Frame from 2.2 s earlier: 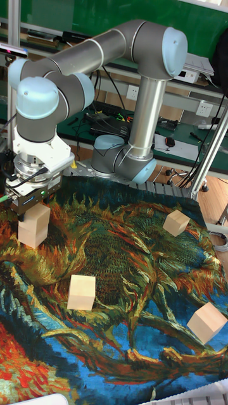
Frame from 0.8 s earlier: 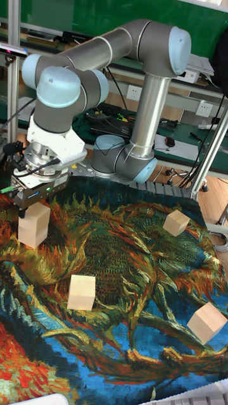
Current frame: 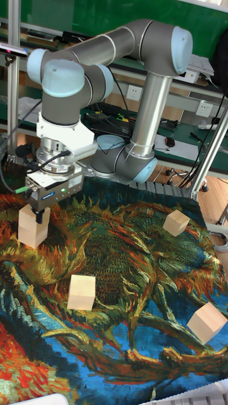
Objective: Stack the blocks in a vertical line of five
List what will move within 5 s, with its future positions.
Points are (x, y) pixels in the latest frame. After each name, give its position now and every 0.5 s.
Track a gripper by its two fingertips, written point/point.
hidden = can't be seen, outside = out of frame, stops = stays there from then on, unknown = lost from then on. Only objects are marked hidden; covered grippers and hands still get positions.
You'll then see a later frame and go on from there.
black two-finger gripper: (39, 223)/(66, 208) (42, 225)/(69, 209) (46, 228)/(73, 211) (45, 226)/(72, 211) (44, 225)/(70, 209) (43, 224)/(70, 209) (43, 224)/(70, 209) (43, 224)/(70, 209) (44, 224)/(70, 209) stops

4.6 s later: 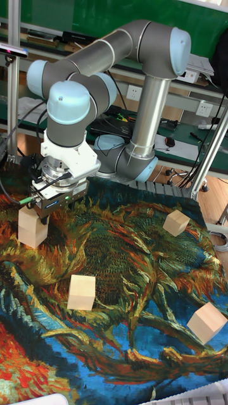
black two-finger gripper: (44, 224)/(71, 209) (45, 223)/(72, 208) (47, 222)/(73, 208) (52, 223)/(77, 210) (57, 224)/(80, 213) (62, 225)/(85, 215) (68, 226)/(94, 217) (73, 226)/(102, 220) (72, 226)/(101, 222) (65, 225)/(93, 223) (62, 224)/(88, 224)

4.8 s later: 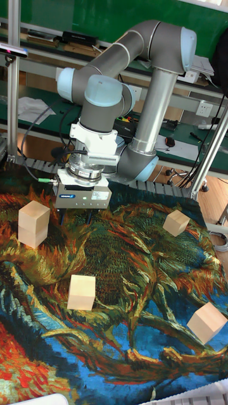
black two-finger gripper: (62, 224)/(88, 224) (63, 225)/(89, 225) (64, 227)/(89, 227) (63, 227)/(88, 228) (59, 228)/(85, 228) (59, 228)/(85, 228) (59, 231)/(84, 231) (59, 237)/(84, 237) (62, 253)/(90, 253) (60, 270)/(94, 270) (56, 275)/(94, 276)

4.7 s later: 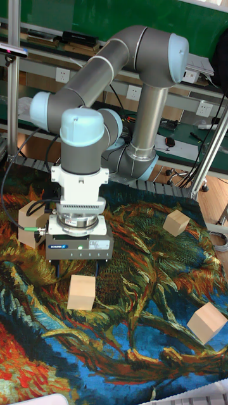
black two-finger gripper: (58, 277)/(96, 277) (55, 273)/(93, 275) (51, 270)/(90, 273) (53, 272)/(91, 276) (58, 278)/(96, 282) (62, 284)/(100, 289) (63, 287)/(100, 291) (64, 290)/(101, 294) (64, 292)/(101, 296) (66, 292)/(98, 296) (67, 293)/(96, 296)

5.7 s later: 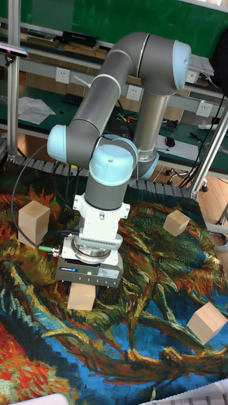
light wooden cube: (82, 292) (82, 292) (83, 291) (83, 291) (82, 291) (82, 291) (82, 291) (82, 291) (83, 291) (85, 275) (88, 256)
black two-finger gripper: (68, 295)/(96, 298) (68, 294)/(97, 297) (69, 294)/(97, 296) (69, 294)/(97, 297) (68, 295)/(96, 298) (68, 295)/(96, 298) (68, 296)/(96, 298) (68, 296)/(96, 299) (69, 295)/(97, 298) (72, 280)/(100, 281) (75, 261)/(102, 259)

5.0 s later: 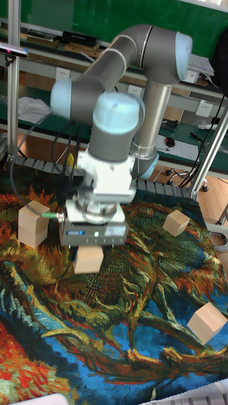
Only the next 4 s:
light wooden cube: (88, 256) (88, 228) (81, 221) (75, 215) (73, 215) (68, 215) (57, 216) (46, 210) (35, 204)
black two-finger gripper: (75, 261)/(102, 259) (75, 235)/(101, 230) (70, 228)/(92, 220) (66, 223)/(85, 212) (64, 223)/(84, 212) (59, 223)/(79, 213) (49, 225)/(68, 213) (38, 220)/(57, 208) (26, 215)/(46, 203)

